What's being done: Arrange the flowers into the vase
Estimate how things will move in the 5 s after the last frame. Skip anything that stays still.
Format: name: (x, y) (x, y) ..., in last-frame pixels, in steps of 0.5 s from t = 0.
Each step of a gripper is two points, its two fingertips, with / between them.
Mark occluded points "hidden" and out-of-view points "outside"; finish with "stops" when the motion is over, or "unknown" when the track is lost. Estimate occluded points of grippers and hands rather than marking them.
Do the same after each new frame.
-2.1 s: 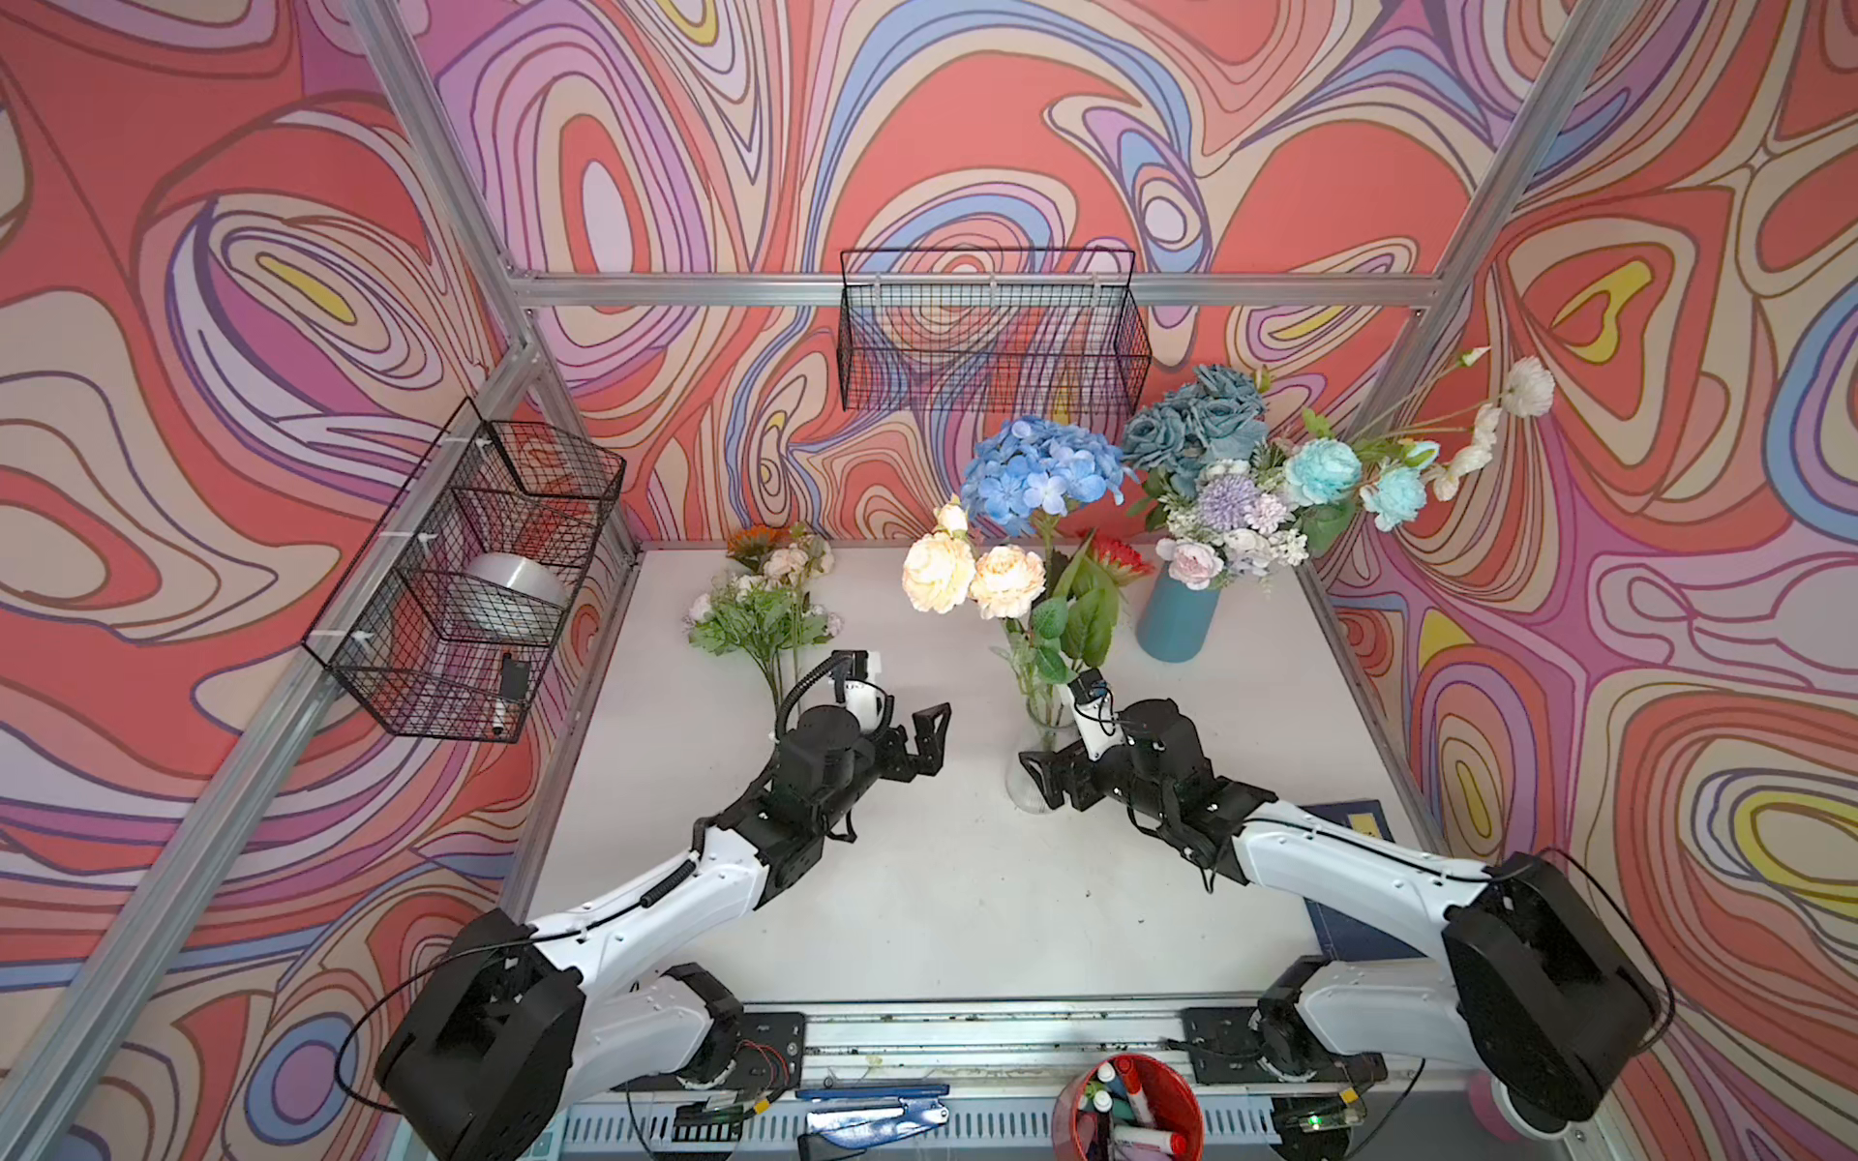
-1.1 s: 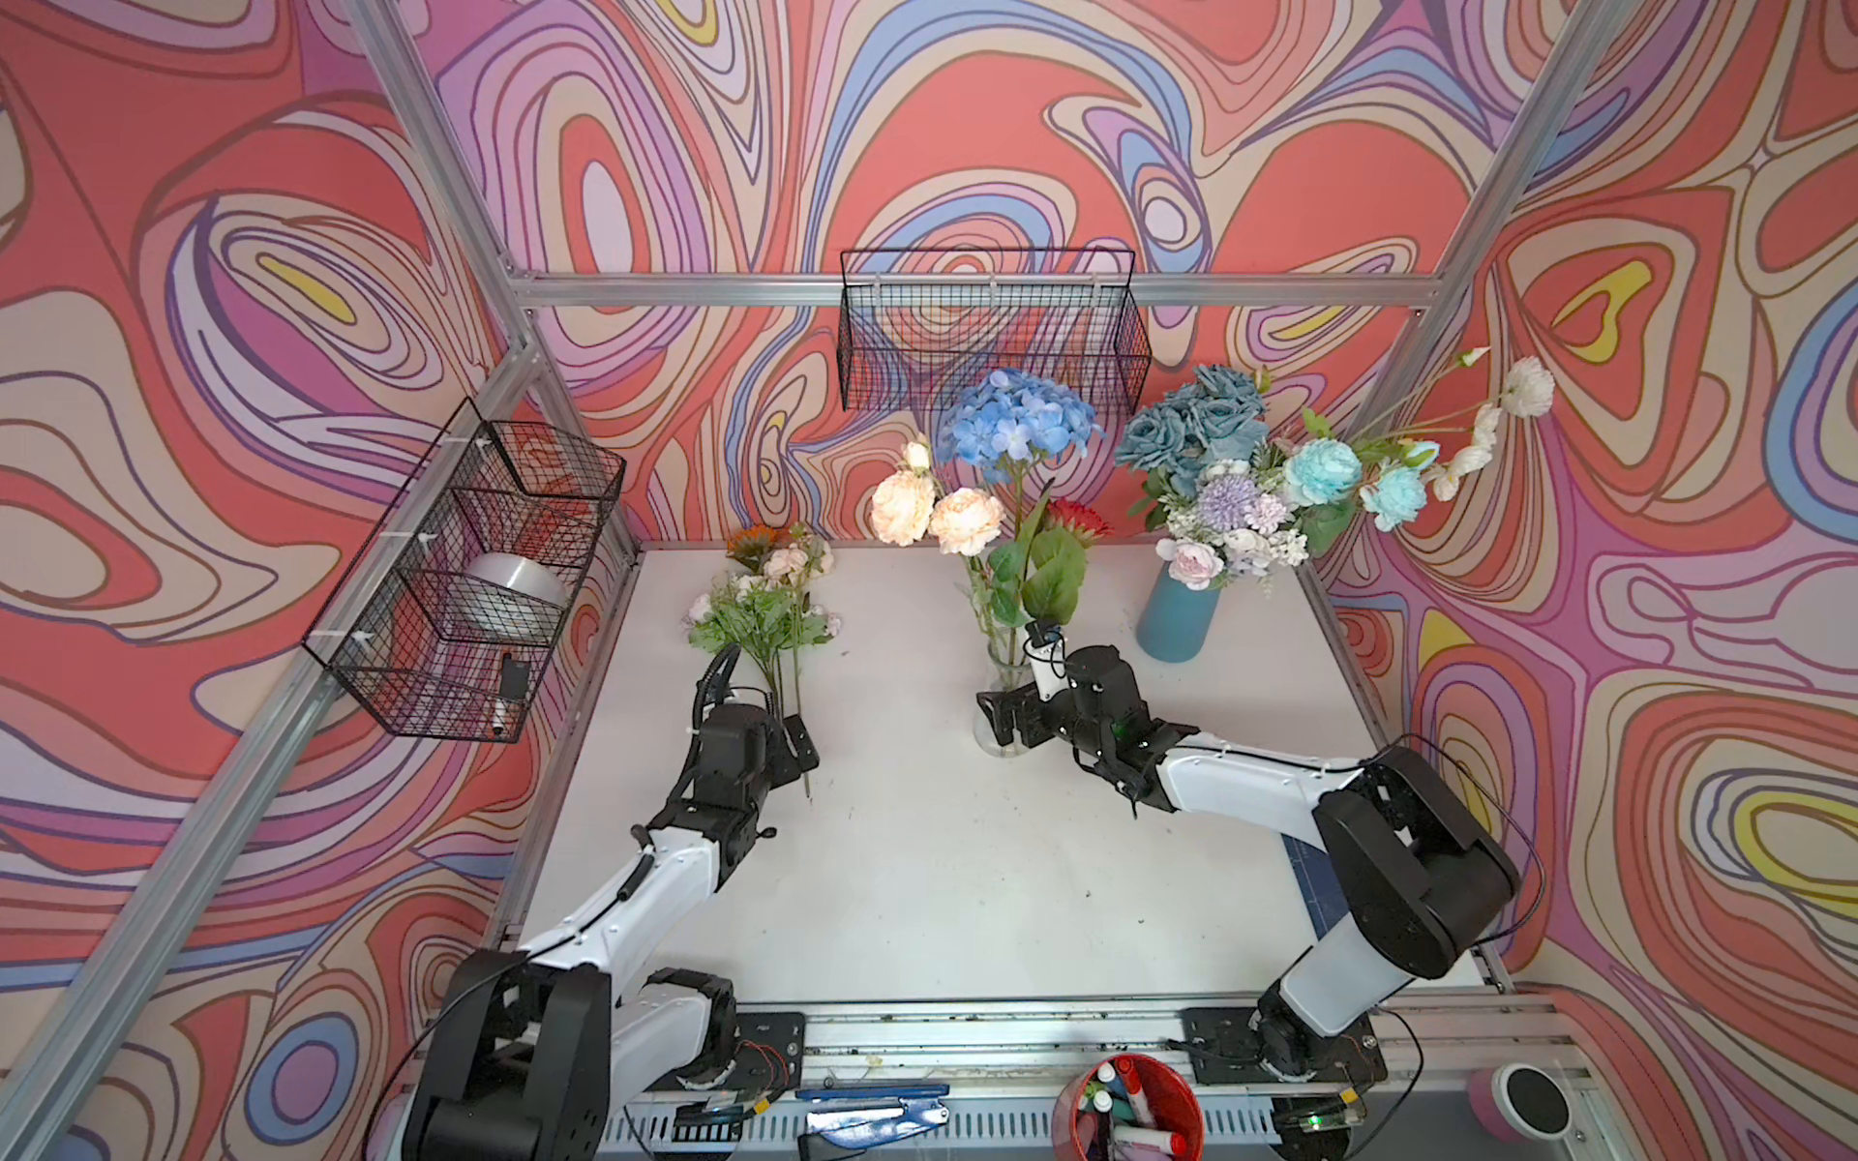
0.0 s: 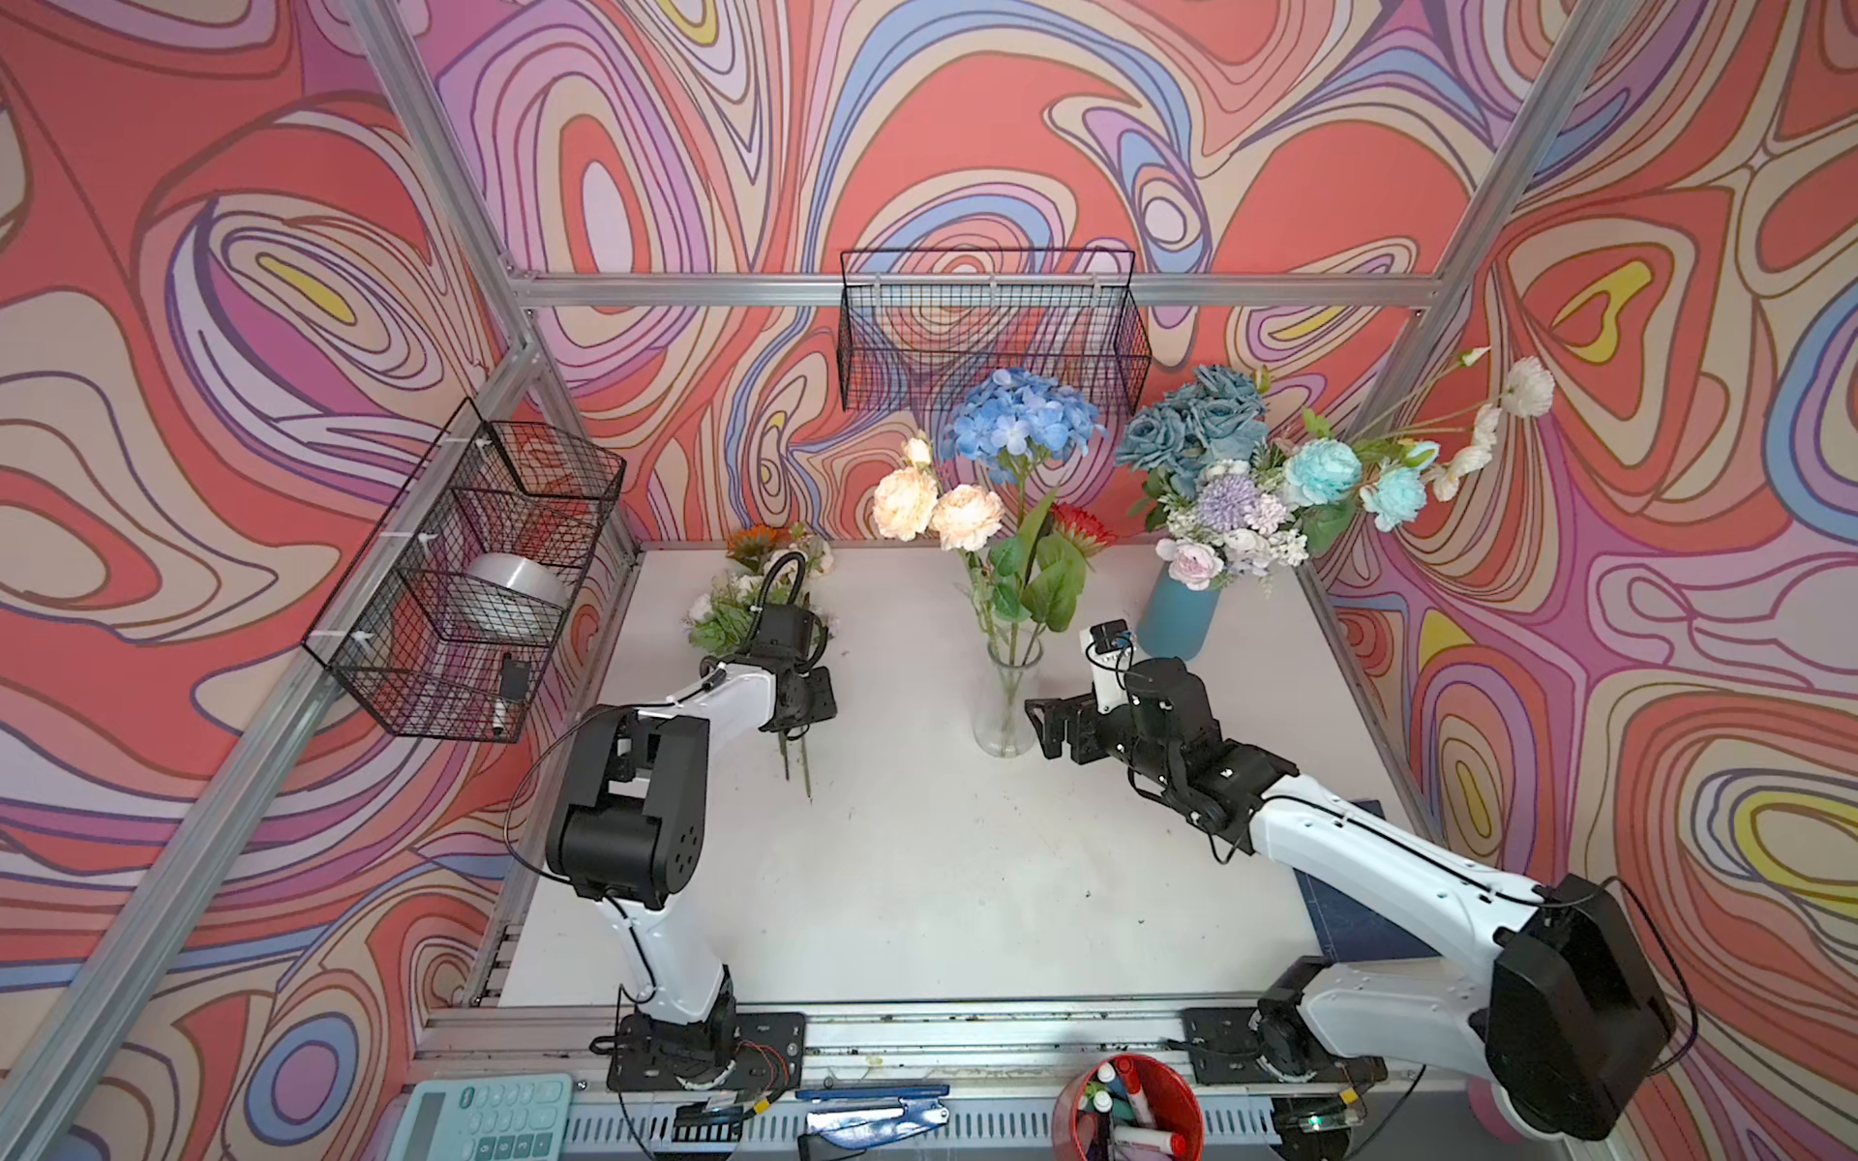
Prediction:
pale pink flower stem with bud: (795, 618) (805, 620) (816, 623) (818, 603) (779, 515) (868, 453) (1069, 465) (1089, 470) (1143, 490) (1224, 441) (1203, 424)
robot's left gripper: (795, 709)/(825, 702) (807, 712)/(817, 710) (813, 714)/(816, 713) (854, 726)/(857, 725) (826, 646)/(829, 645) (909, 643)/(913, 644) (1020, 667)/(1023, 670) (1015, 659)/(1037, 679) (929, 622)/(1001, 660) (836, 672)/(905, 664) (862, 699)/(925, 688)
robot's right gripper: (1028, 704)/(1092, 687) (1037, 698)/(1104, 684) (1047, 690)/(1117, 679) (1061, 681)/(1133, 673) (1036, 640)/(1095, 618) (1009, 601)/(1050, 567) (993, 585)/(1014, 560) (1002, 583)/(1004, 580) (1053, 608)/(1057, 606) (1122, 537)/(1127, 536) (1093, 482)/(1098, 481)

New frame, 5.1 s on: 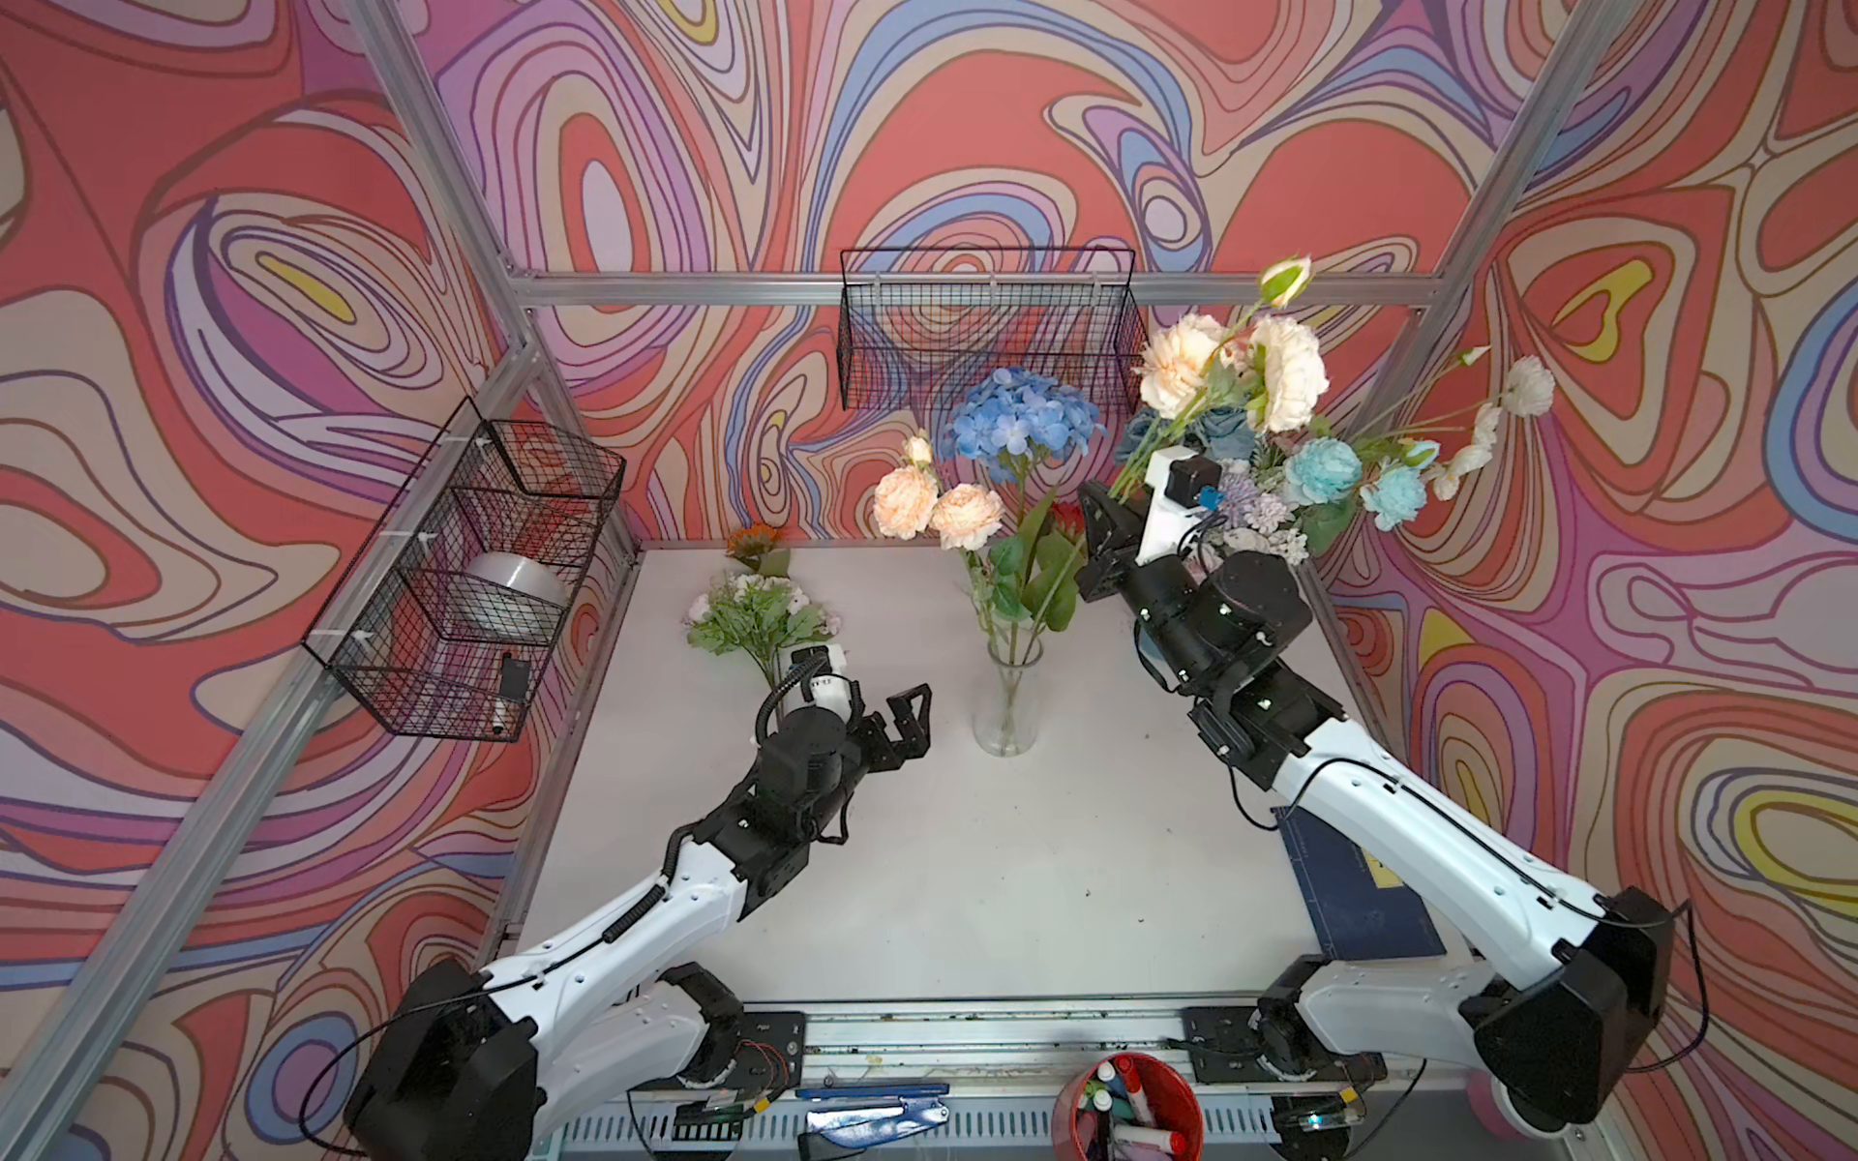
pale pink flower stem with bud: (1193, 424) (1103, 493) (1068, 528) (1062, 536) stops
white and lilac flower bunch: (761, 630) (761, 630) (761, 630) (761, 630) (761, 630) (761, 630) (761, 630) (763, 630) (777, 634) (819, 650) (819, 650)
orange sunflower: (763, 604) (763, 604) (763, 604) (763, 604) (763, 604) (763, 604) (763, 604) (763, 605) (774, 610) (816, 621) (816, 621)
robot's left gripper: (864, 701)/(927, 689) (870, 703)/(933, 691) (870, 701)/(934, 690) (786, 676)/(852, 656) (739, 699)/(793, 674) (749, 675)/(785, 658) (752, 682)/(787, 667) (752, 693)/(781, 679) (796, 699)/(802, 697) (817, 734)/(850, 722) (810, 716)/(832, 708)
robot's right gripper: (1083, 486)/(1088, 484) (1039, 550)/(1043, 549) (1026, 590)/(1030, 590) (1037, 611)/(1067, 605) (1043, 661)/(1092, 648) (1031, 683)/(1093, 668) (1036, 678)/(1098, 664) (1045, 677)/(1108, 663) stops

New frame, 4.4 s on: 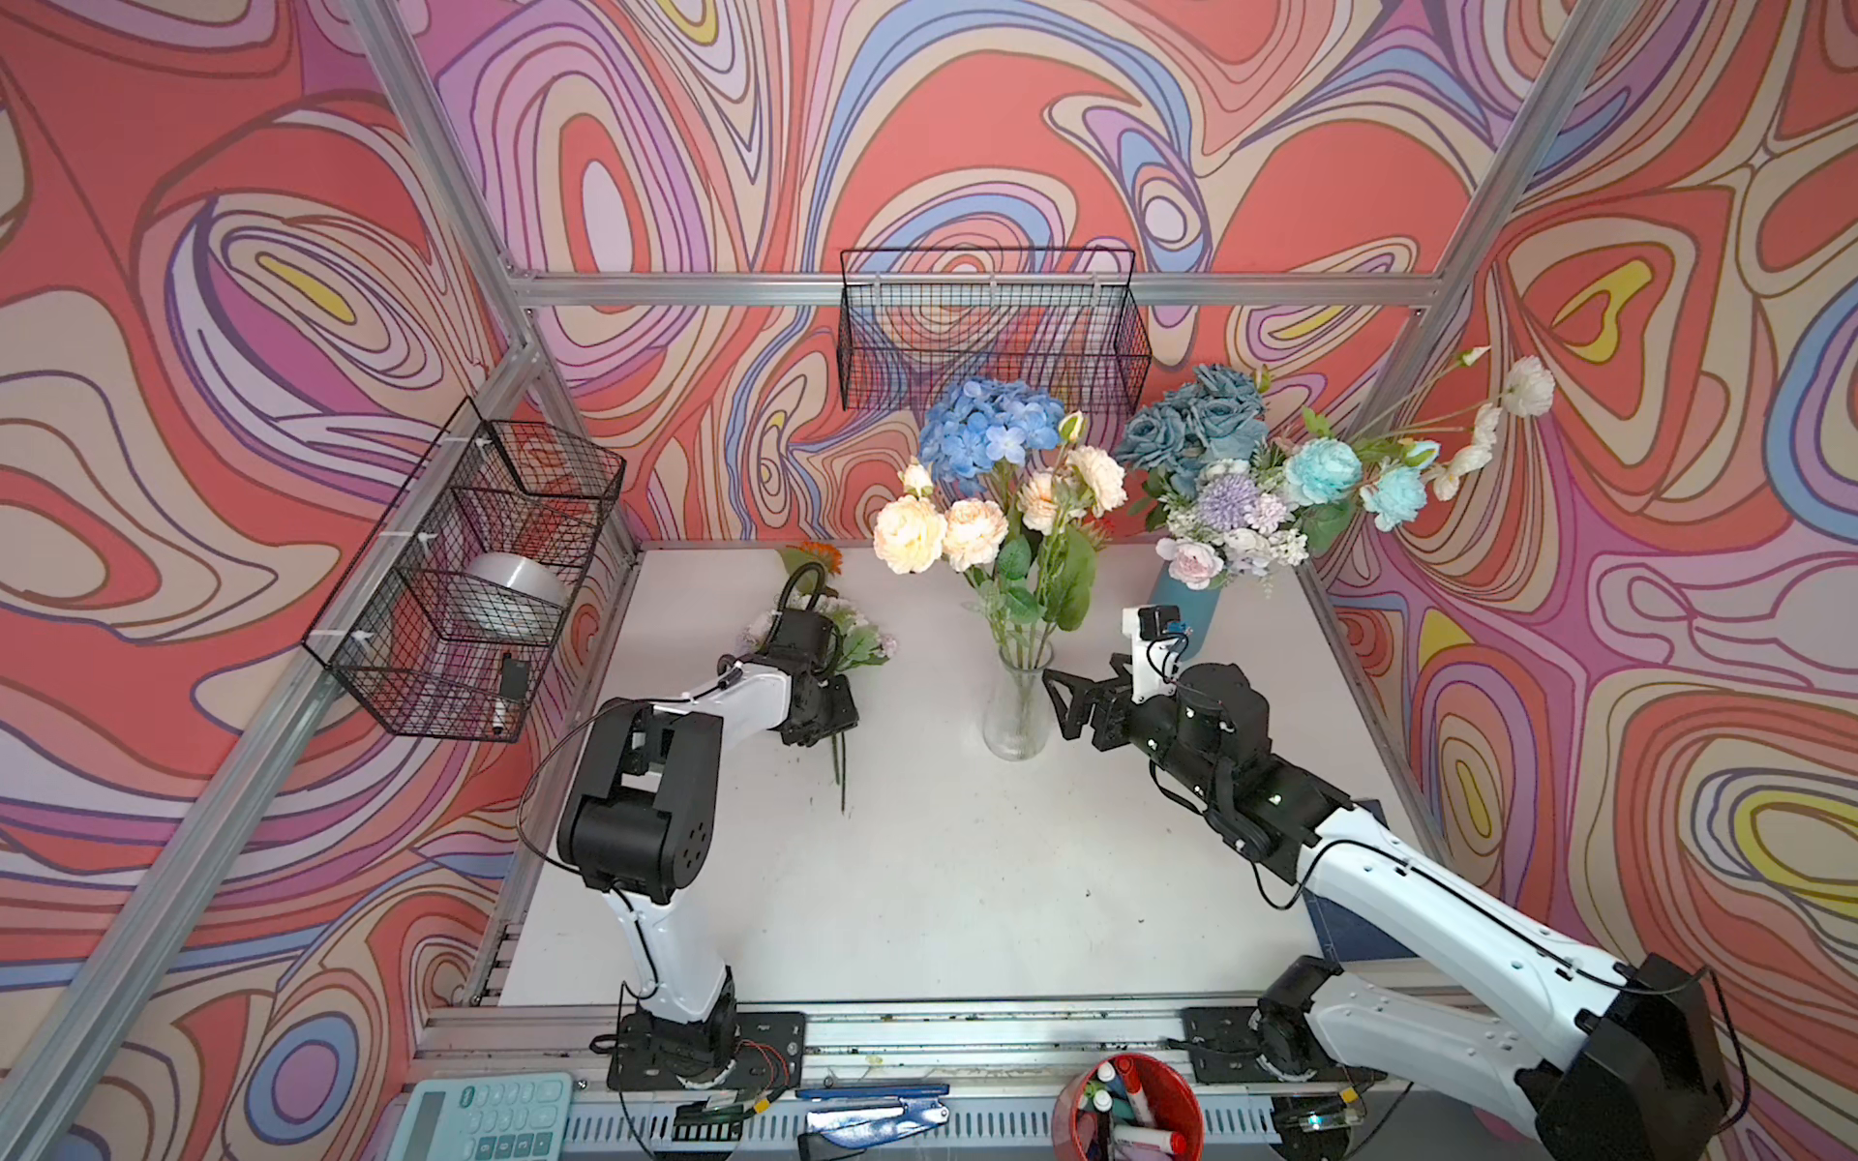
white and lilac flower bunch: (819, 650) (819, 650) (819, 650) (811, 640) (774, 590) (819, 543) (895, 513) (1015, 550) (1079, 560) (1129, 564) (1162, 557)
robot's left gripper: (824, 727)/(850, 717) (809, 712)/(831, 704) (821, 724)/(833, 719) (822, 723)/(826, 722) (801, 676)/(806, 674) (797, 609)/(802, 609) (924, 618)/(929, 622) (1015, 652)/(1019, 656) (1025, 653)/(1029, 658) (987, 615)/(1052, 677) (902, 648)/(982, 673)
robot's right gripper: (1046, 673)/(1111, 659) (1049, 672)/(1113, 658) (1054, 671)/(1119, 657) (1055, 671)/(1120, 656) (1052, 675)/(1103, 657) (1035, 665)/(1071, 644) (1009, 638)/(1028, 606) (1001, 641)/(1012, 611) (1008, 619)/(1010, 615) (1030, 624)/(1032, 622) (1115, 622)/(1118, 621)

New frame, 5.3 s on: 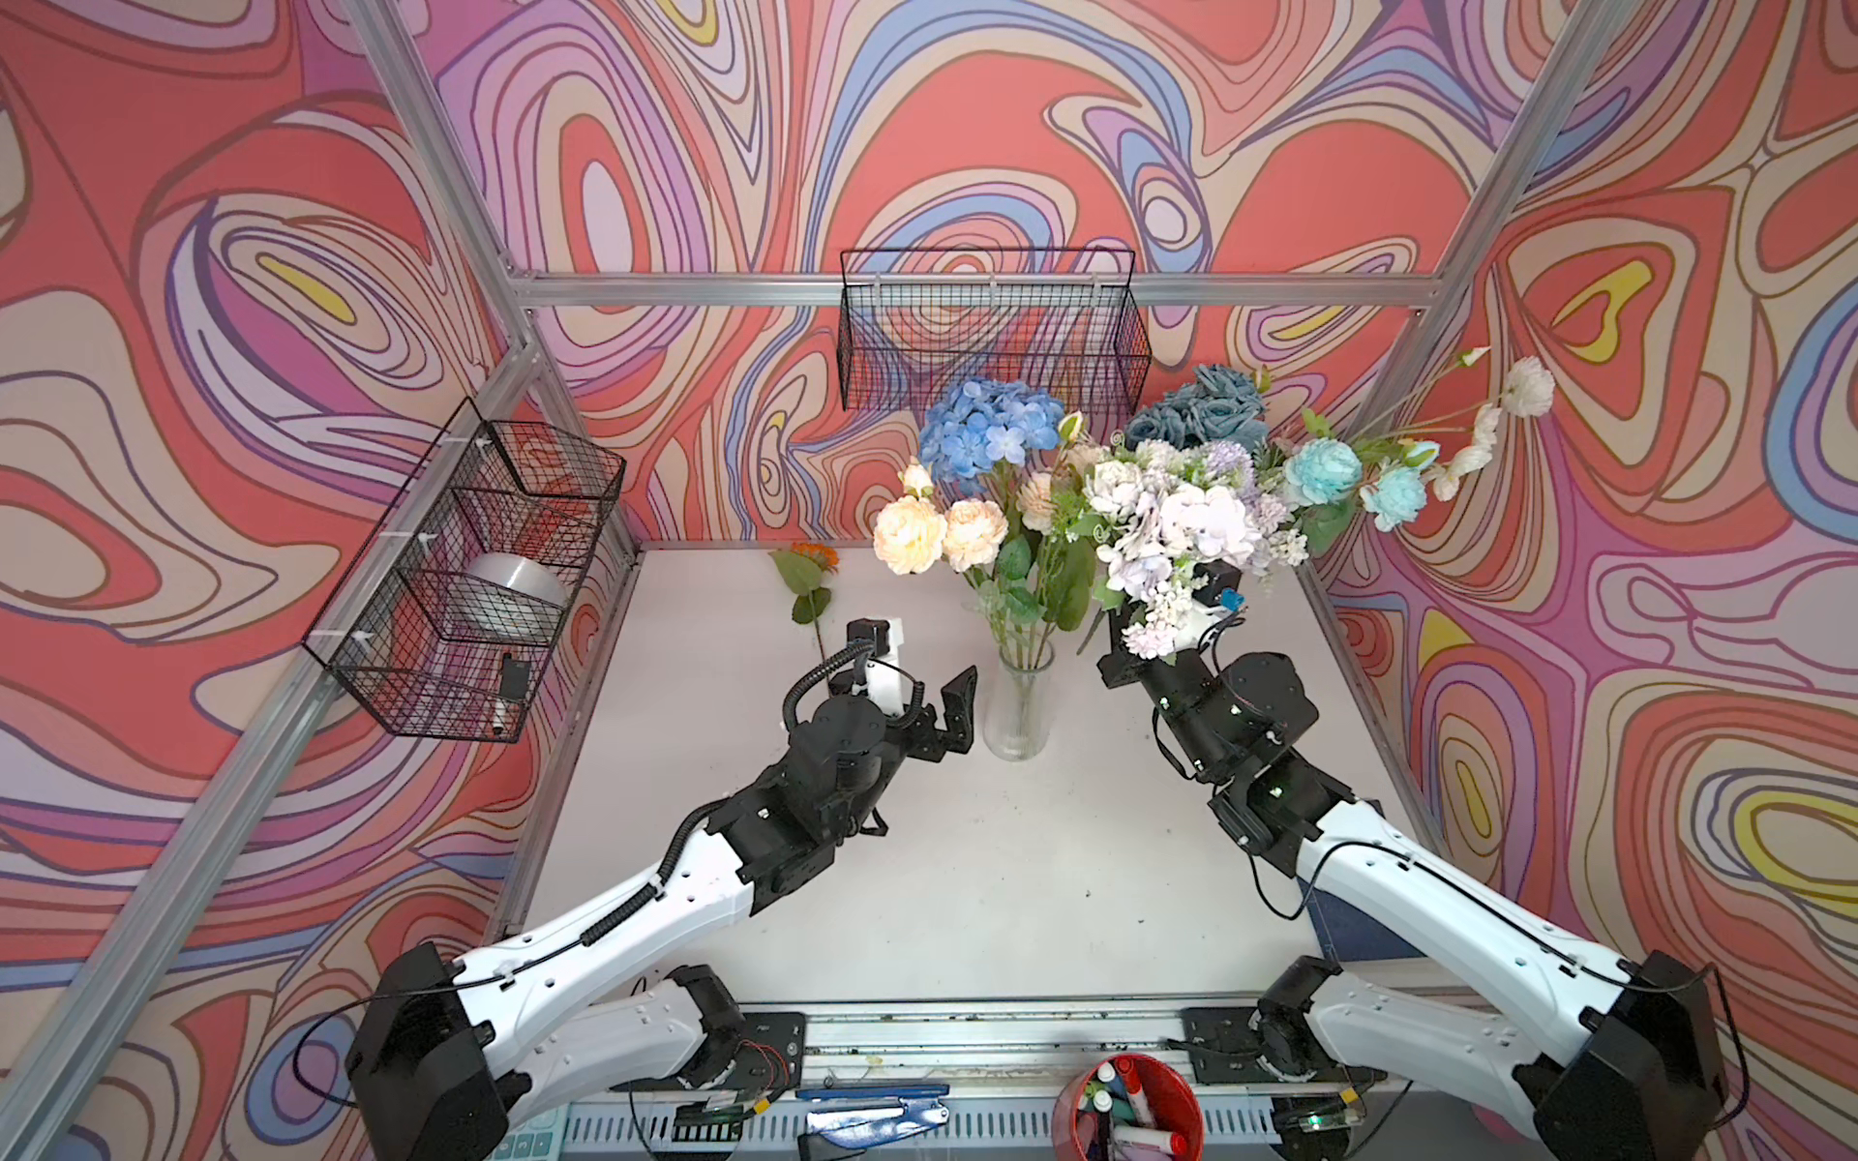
white and lilac flower bunch: (1167, 543) (1132, 534) (1097, 578) (1080, 595) (1080, 615) (1083, 621) stops
robot's left gripper: (896, 659)/(975, 670) (896, 664)/(974, 670) (895, 672)/(972, 678) (892, 675)/(969, 681) (887, 676)/(964, 681) (831, 682)/(905, 672) (758, 682)/(824, 658) (797, 627)/(836, 615) (810, 656)/(837, 648) (825, 647)/(827, 646) (808, 659)/(811, 658)
robot's right gripper: (1108, 579)/(1112, 578) (1076, 564)/(1079, 563) (1052, 614)/(1055, 613) (1042, 638)/(1046, 637) (1036, 664)/(1061, 657) (1056, 698)/(1102, 687) (1066, 751)/(1114, 743) (1100, 736)/(1158, 733) (1106, 727)/(1167, 724) (1106, 718)/(1167, 714) (1097, 705)/(1159, 700)

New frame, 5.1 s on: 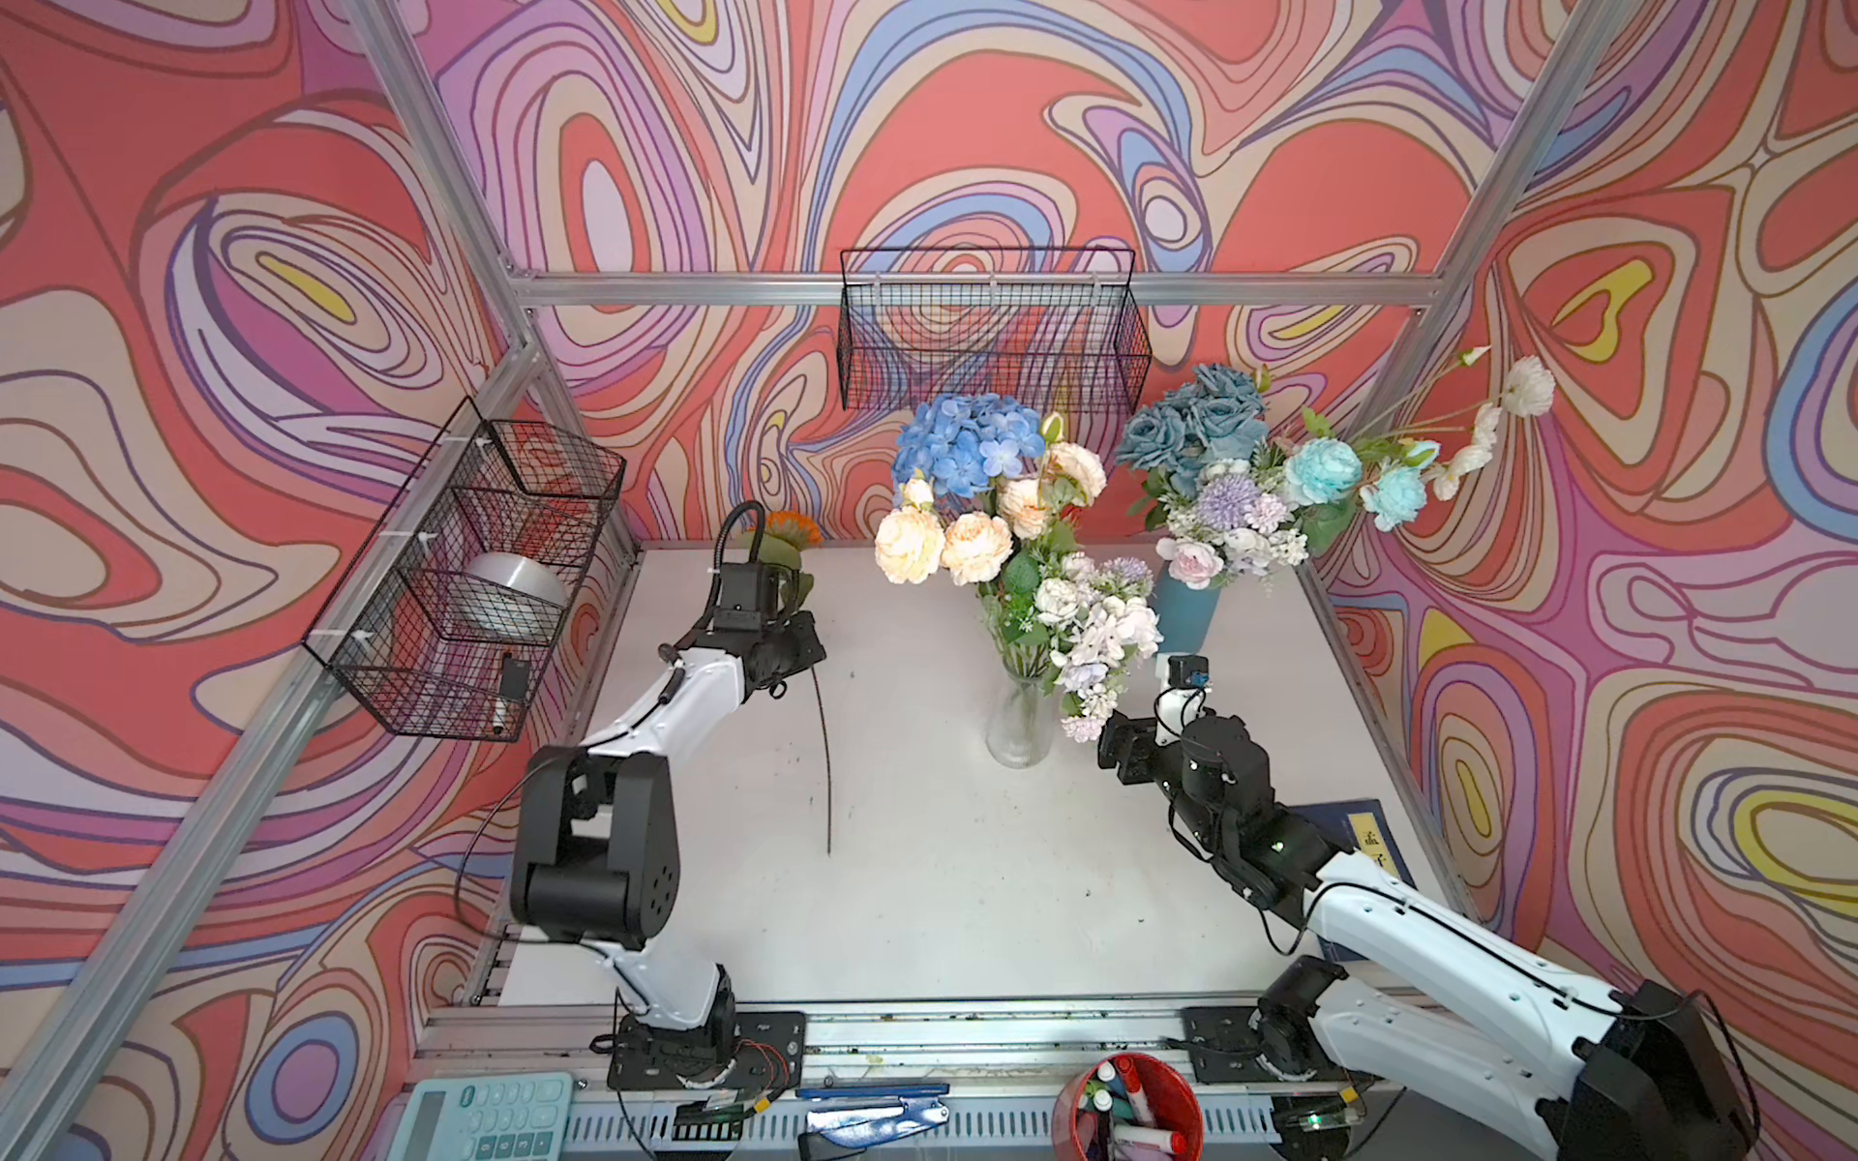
orange sunflower: (793, 612) (743, 537) (716, 479) (833, 473) (909, 494) (936, 483) (952, 490) (974, 528) (999, 572) (1038, 655) (1042, 661)
robot's left gripper: (807, 647)/(810, 646) (789, 594)/(792, 593) (786, 551)/(787, 551) (934, 555)/(936, 557) (980, 564)/(984, 567) (997, 541)/(1000, 543) (994, 554)/(997, 556) (1003, 601)/(1006, 602) (1007, 618)/(1015, 620) (966, 639)/(1034, 667) (935, 672)/(1005, 690)
robot's right gripper: (1097, 704)/(1158, 699) (1092, 699)/(1152, 695) (1090, 696)/(1150, 695) (1094, 692)/(1154, 691) (1097, 689)/(1158, 689) (1101, 687)/(1162, 686) (1107, 684)/(1169, 684) (1105, 686)/(1166, 685) (1064, 723)/(1121, 705) (1032, 736)/(1085, 704) (1019, 721)/(1072, 686)

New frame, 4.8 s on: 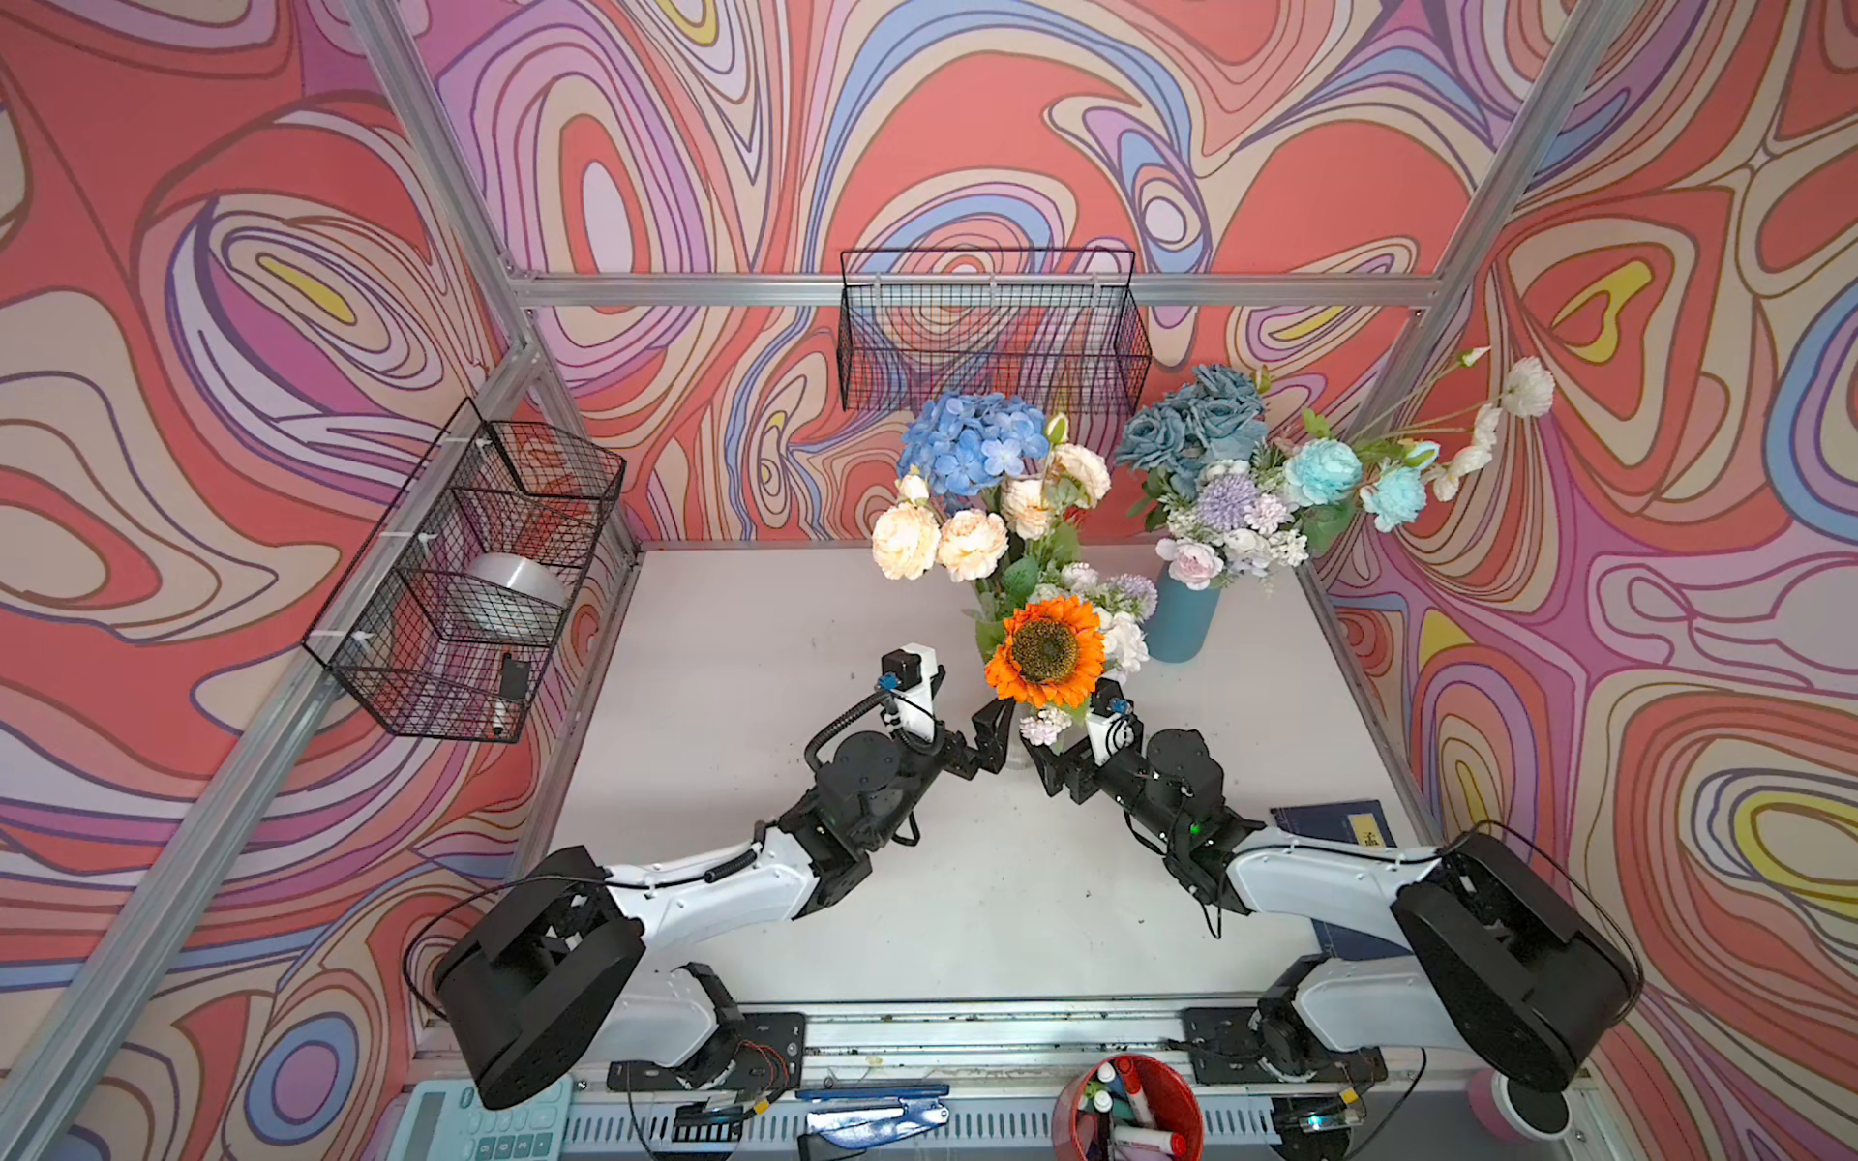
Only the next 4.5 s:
clear glass vase: (1022, 708) (1022, 708) (1018, 706) (1013, 701) (1007, 691) (983, 667) (972, 656) stops
pale pink flower stem with bud: (1045, 543) (1045, 543) (1034, 537) (1023, 530) (1024, 520) (995, 500) (981, 491) stops
white and lilac flower bunch: (1074, 641) (1070, 639) (1060, 635) (1051, 629) (1047, 621) (1018, 597) (1006, 586) stops
orange sunflower: (1042, 662) (1042, 659) (1021, 640) (998, 619) (1008, 618) (990, 592) stops
robot's left gripper: (947, 669)/(1015, 691) (904, 687)/(975, 699) (876, 700)/(944, 705) (866, 703)/(935, 706) (862, 704)/(932, 705) (838, 709)/(909, 707) (817, 711)/(889, 705) (740, 717)/(814, 694) (676, 732)/(755, 701) (690, 720)/(766, 704)
robot's right gripper: (1022, 733)/(1074, 697) (1010, 705)/(1062, 670) (993, 684)/(1037, 653) (996, 683)/(1035, 656) (987, 665)/(1026, 640) (953, 631)/(990, 607) (953, 637)/(1006, 601) (1016, 694)/(1073, 664) (1121, 645)/(1200, 642) (1172, 692)/(1246, 695)

